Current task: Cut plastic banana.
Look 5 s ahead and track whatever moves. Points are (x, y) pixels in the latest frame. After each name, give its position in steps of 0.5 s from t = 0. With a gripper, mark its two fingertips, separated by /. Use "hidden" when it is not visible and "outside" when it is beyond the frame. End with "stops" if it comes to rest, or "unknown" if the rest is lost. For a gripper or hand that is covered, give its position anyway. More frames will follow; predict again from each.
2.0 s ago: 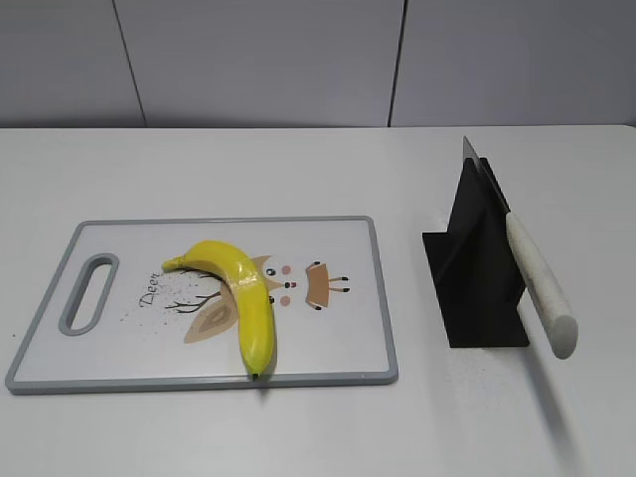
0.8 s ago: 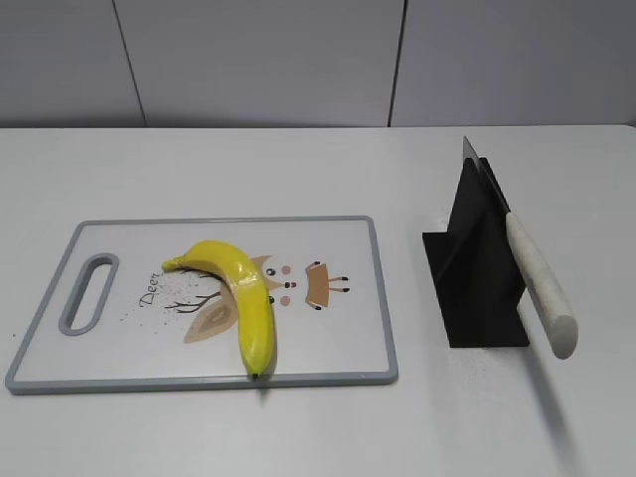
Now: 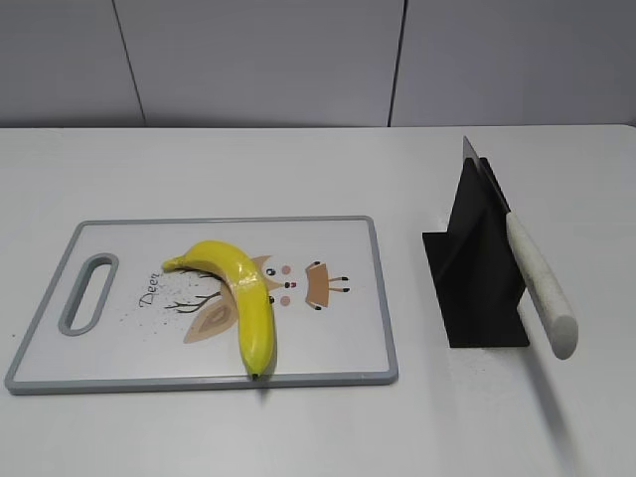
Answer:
white-handled knife: (515, 238) (515, 238) (515, 238) (515, 238) (517, 234) (522, 221) (493, 191) (455, 158) (389, 150) (282, 184) (239, 198)
robot's left gripper: outside outside outside outside outside outside outside outside outside outside/(10, 190) (101, 194)/(102, 253)
robot's right gripper: outside outside (544, 305)/(625, 297) (494, 319)/(567, 311) (522, 323)/(548, 320) (524, 308)/(550, 306) (536, 242)/(563, 242) (512, 163)/(536, 158) (462, 189)/(473, 173) (372, 213)/(373, 197) (343, 202)/(342, 187)

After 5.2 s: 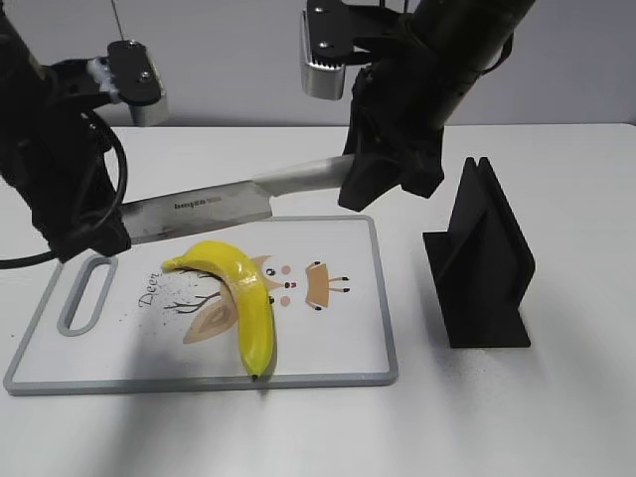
white-handled knife: (237, 199) (246, 205) (262, 236) (270, 264) (266, 205) (274, 173) (289, 167) (303, 160) (374, 114) (476, 46) (515, 63)
robot's left gripper: (119, 213)/(119, 256) (133, 233)/(133, 235) (168, 257)/(168, 258) (186, 285)/(186, 287) (160, 215)/(160, 216) (144, 177)/(144, 185) (155, 116)/(172, 179) (78, 31)/(126, 82) outside outside outside
robot's right gripper: (344, 204)/(342, 188) (354, 203)/(352, 187) (371, 256)/(369, 243) (377, 294)/(375, 280) (383, 228)/(382, 212) (383, 195)/(383, 177) (379, 194)/(380, 180) (377, 193)/(383, 181) (380, 157)/(394, 150) (482, 68)/(507, 64) (530, 127)/(556, 125)

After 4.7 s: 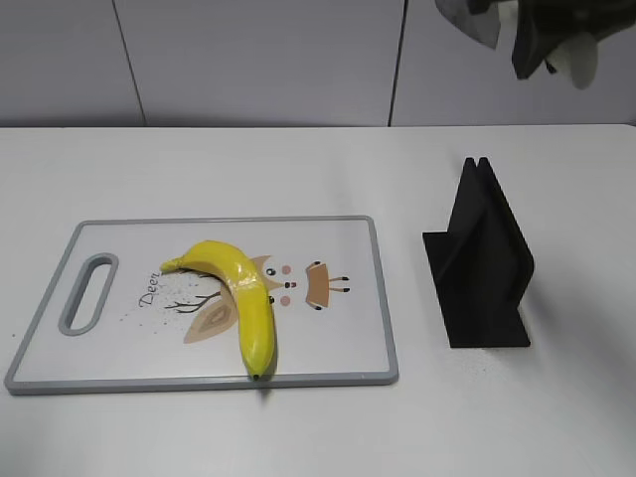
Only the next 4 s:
white-handled knife: (513, 22) (517, 86) (521, 149) (520, 188) (515, 210) (512, 224) stops
robot's right gripper: (519, 65)/(545, 61) (546, 161)/(572, 160) (533, 200)/(557, 200) (536, 263)/(559, 263) (511, 278)/(565, 281) (517, 282)/(597, 276) outside outside outside

